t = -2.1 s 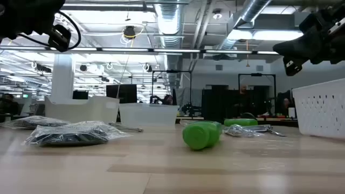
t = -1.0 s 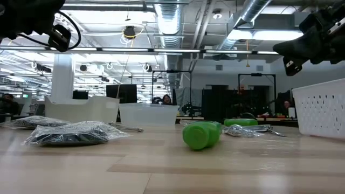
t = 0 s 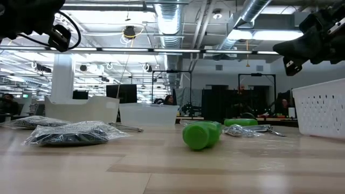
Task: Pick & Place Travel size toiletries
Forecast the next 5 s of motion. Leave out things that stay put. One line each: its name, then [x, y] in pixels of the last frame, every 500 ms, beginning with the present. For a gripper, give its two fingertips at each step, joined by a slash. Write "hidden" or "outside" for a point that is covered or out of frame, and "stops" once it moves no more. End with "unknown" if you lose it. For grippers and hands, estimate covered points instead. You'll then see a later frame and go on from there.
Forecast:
green plastic bottle: [241, 123] [241, 123] [241, 123] [241, 123] [241, 123] [241, 123] [252, 107] [270, 80] [289, 53] [332, 67] hidden
robot's left gripper: [63, 1]/[63, 1] [67, 3]/[67, 3] [67, 2]/[67, 2] outside outside outside outside outside outside outside [71, 1]/[71, 0]
robot's right gripper: [274, 49]/[274, 50] [274, 43]/[273, 43] [267, 26]/[267, 27] [233, 46]/[236, 50] [223, 95]/[232, 95] [223, 118]/[232, 118] [225, 128]/[230, 127] [227, 115]/[229, 115] [256, 57]/[260, 59] [321, 75]/[329, 77] [334, 106]/[344, 106]

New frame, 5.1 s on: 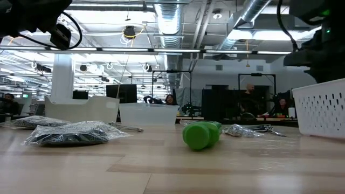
green plastic bottle: [202, 135] [202, 135] [202, 135] [202, 135] [202, 135] [202, 135] [189, 133] [193, 95] [212, 35] [286, 25] [329, 60]
robot's left gripper: [71, 1]/[71, 1] [71, 1]/[71, 1] [71, 0]/[71, 0] outside outside outside outside outside outside outside outside
robot's right gripper: [331, 109]/[342, 109] [333, 116]/outside [274, 33]/[288, 48] [213, 3]/[205, 18] [211, 62]/[182, 65] [227, 120]/[190, 117] [215, 136]/[185, 131] [209, 126]/[195, 125] [233, 35]/[230, 42] [299, 8]/[304, 14] outside

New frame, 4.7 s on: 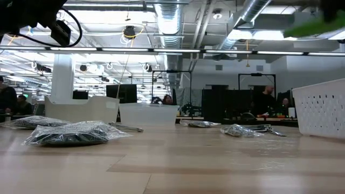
green plastic bottle: [317, 26] [337, 82] hidden hidden hidden hidden hidden hidden hidden hidden hidden
green plastic bottle: hidden hidden hidden hidden hidden hidden hidden hidden [1, 125] [24, 87] [126, 42]
robot's left gripper: outside outside outside outside outside [47, 39]/outside outside outside outside [39, 98]/[9, 98] [136, 42]/[134, 39]
robot's right gripper: [333, 24]/[340, 27] outside outside outside [300, 19]/[311, 35] [299, 20]/[308, 36] [300, 18]/[309, 35] [298, 16]/[307, 33] [298, 16]/[307, 33] [291, 11]/[300, 30] [232, 5]/[241, 24]

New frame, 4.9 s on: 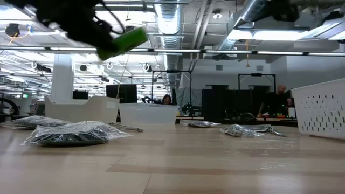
green plastic bottle: [123, 44] [138, 35] [148, 29] [148, 32] [151, 32] [153, 32] [153, 32] [168, 25] [244, 25] [336, 30] hidden
robot's left gripper: [125, 52]/[120, 50] [146, 37]/[147, 34] [147, 37]/[147, 34] [147, 40]/[147, 37] [151, 40]/[152, 39] [153, 38]/[153, 37] [153, 38]/[153, 37] [150, 27]/[151, 24] [143, 11]/[144, 6] [138, 6]/outside [138, 6]/outside
robot's right gripper: [242, 2]/[250, 22] [191, 12]/[199, 29] [162, 10]/[169, 30] [154, 12]/[161, 33] [156, 17]/[164, 37] [158, 19]/[163, 32] [160, 23]/[163, 31] [167, 13]/[169, 21] [255, 20]/[257, 27] outside outside

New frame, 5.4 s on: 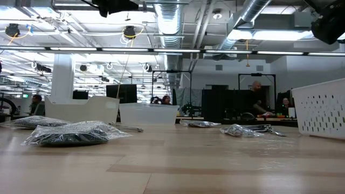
dark item in clear bag: [35, 123] [35, 123] [35, 123] [35, 123] [36, 123] [41, 122] [65, 103] [100, 73] [102, 77] [89, 93] hidden
robot's left gripper: [138, 7]/outside [128, 30]/[129, 17] [88, 76]/[89, 67] [57, 112]/[59, 112] [45, 124]/[48, 125] [44, 127]/[45, 127] [61, 109]/[61, 109] [109, 52]/[109, 52] [92, 72]/[92, 72] [82, 83]/[89, 83] [108, 73]/[115, 59]
robot's right gripper: outside outside [291, 5]/[299, 23] [270, 1]/[276, 19] outside/[272, 16] outside/[264, 11] outside/[264, 11] outside/[262, 12] outside/[262, 12] outside/[260, 14] outside/[260, 14]

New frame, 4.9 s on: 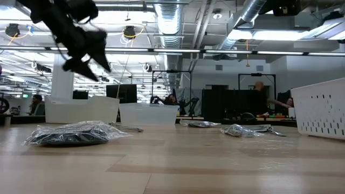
dark item in clear bag: [74, 134] [74, 134] [75, 134] [75, 135] [75, 135] [75, 130] [95, 109] [104, 91] [113, 73] hidden hidden
robot's left gripper: [99, 81]/[110, 72] [106, 34]/[88, 7] [89, 99]/[67, 89] [121, 115]/[114, 108] [106, 133]/[87, 134] [100, 126]/[98, 126] [123, 89]/[123, 89] [132, 31]/[132, 31] [111, 67]/[111, 67] [98, 81]/[99, 81] [96, 76]/[108, 73]
robot's right gripper: outside/[260, 14] outside/[261, 13] outside/[264, 8] outside/[264, 8] outside/[264, 8] outside/[264, 8] outside/[264, 8] outside/[260, 4] outside/[258, 6] outside/[257, 7] [238, 11]/[247, 26]

